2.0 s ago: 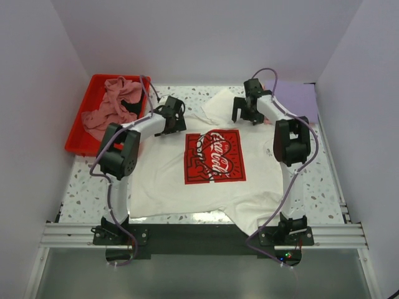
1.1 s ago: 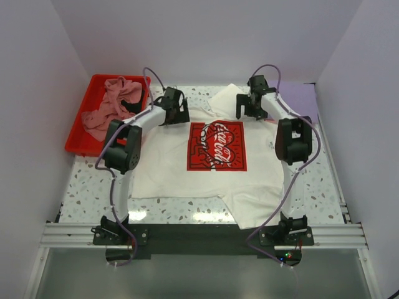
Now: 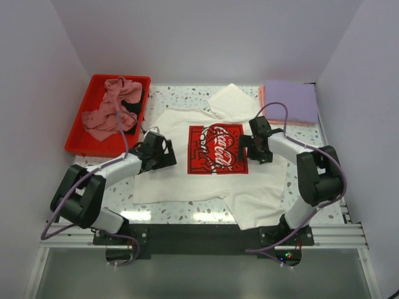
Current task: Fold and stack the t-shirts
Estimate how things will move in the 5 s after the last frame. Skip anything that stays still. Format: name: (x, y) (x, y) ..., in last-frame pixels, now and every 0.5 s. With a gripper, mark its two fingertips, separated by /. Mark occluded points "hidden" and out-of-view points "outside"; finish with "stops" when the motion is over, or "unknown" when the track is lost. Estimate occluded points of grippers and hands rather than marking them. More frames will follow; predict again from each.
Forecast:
white t-shirt with red Coca-Cola print: (214, 158) (216, 162) (216, 162) (216, 162) (216, 162) (216, 163) stops
robot's left gripper: (155, 166)/(174, 162) (151, 175)/(171, 170) (158, 114)/(177, 112) (155, 115)/(169, 117) (161, 120)/(166, 122) (164, 126)/(164, 126) (178, 146)/(179, 146) (181, 161)/(194, 161) (161, 142)/(181, 139) (164, 151)/(172, 150) (169, 157)/(169, 157)
robot's right gripper: (240, 160)/(260, 162) (250, 171)/(271, 174) (243, 153)/(263, 154) (241, 156)/(260, 157) stops

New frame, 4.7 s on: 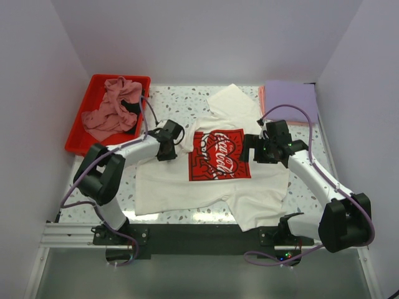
robot's left gripper: (166, 158)/(170, 157) (167, 152)/(167, 152) (159, 130)/(159, 130) (153, 146)/(153, 146) (162, 147)/(162, 147) (156, 164)/(165, 163) (160, 141)/(180, 141) (173, 142)/(176, 142) (170, 127)/(170, 127) (156, 105)/(156, 105) (145, 111)/(164, 107)

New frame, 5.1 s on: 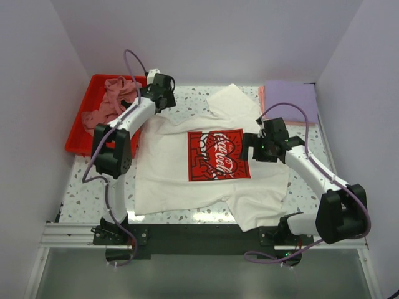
robot's left gripper: (149, 108)/(168, 103) (160, 118)/(179, 114) (160, 120)/(177, 116) (160, 110)/(177, 105) (164, 103)/(181, 98) (167, 99)/(188, 96) (146, 188)/(165, 179) (126, 199)/(141, 184) (127, 196)/(139, 186) (138, 189)/(140, 187) (141, 188)/(141, 188)
robot's right gripper: (240, 158)/(259, 159) (223, 110)/(241, 113) (226, 110)/(243, 113) (238, 110)/(255, 113) (238, 109)/(254, 112) (238, 110)/(258, 111) (244, 140)/(263, 145) (243, 140)/(261, 145) (245, 139)/(263, 143) (246, 139)/(265, 144) (243, 160)/(263, 163)

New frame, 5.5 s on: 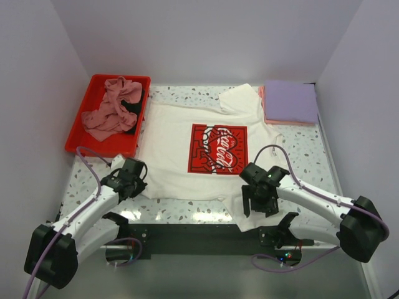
white t-shirt with red Coca-Cola print: (213, 155) (213, 153) (213, 151) (214, 145) (214, 140) (213, 137) stops
robot's left gripper: (141, 188)/(141, 188) (141, 187)/(141, 187) (144, 182)/(144, 182) (147, 164)/(147, 164) (147, 153)/(147, 153) (146, 148)/(146, 148) (139, 143)/(155, 129) (160, 145)/(178, 136) (159, 158)/(177, 151) (156, 159)/(175, 152) (155, 158)/(174, 151)
robot's right gripper: (247, 216)/(265, 216) (252, 222)/(259, 222) (255, 203)/(255, 203) (254, 170)/(255, 170) (257, 153)/(258, 153) (254, 142)/(255, 142) (242, 129)/(263, 131) (235, 150)/(255, 152) (229, 146)/(248, 149) (215, 120)/(232, 126) (229, 138)/(247, 141)

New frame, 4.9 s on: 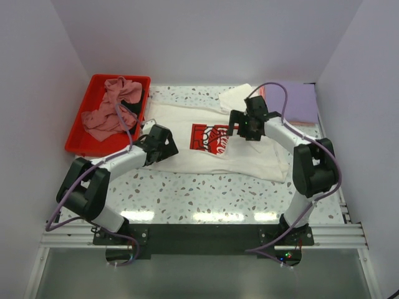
white t-shirt with red Coca-Cola print: (213, 136) (213, 136) (213, 136) (213, 136) (213, 136) (214, 154) (214, 159) (214, 159) (215, 162) (216, 165) (218, 168)
robot's left gripper: (155, 158)/(174, 151) (154, 161)/(173, 154) (152, 159)/(171, 152) (159, 154)/(177, 148) (164, 154)/(182, 148) (163, 178)/(182, 172) (158, 171)/(178, 164) (163, 162)/(183, 157) (168, 168)/(186, 162) (164, 175)/(183, 168) (150, 137)/(168, 127)
robot's right gripper: (227, 135)/(246, 139) (237, 144)/(256, 148) (253, 112)/(272, 114) (242, 145)/(263, 147) (242, 158)/(262, 160) (258, 181)/(279, 188) (249, 161)/(270, 166) (235, 161)/(256, 163) (243, 170)/(263, 173) (246, 178)/(267, 180) (240, 154)/(261, 157)

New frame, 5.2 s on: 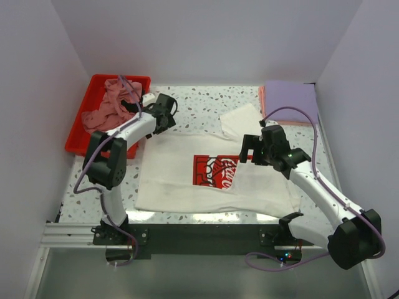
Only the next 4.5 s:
robot's left gripper: (150, 133)/(167, 125) (152, 133)/(165, 127) (150, 133)/(160, 128) (151, 134)/(155, 132) (153, 135)/(153, 135) (155, 129)/(155, 129) (155, 134)/(155, 134) stops
robot's right gripper: (240, 157)/(260, 159) (239, 160)/(259, 162) (238, 161)/(259, 162) (240, 161)/(261, 162) (243, 158)/(265, 159) (244, 108)/(264, 112) (239, 106)/(257, 107) (239, 103)/(254, 104) (248, 109)/(248, 109) (255, 112)/(255, 112)

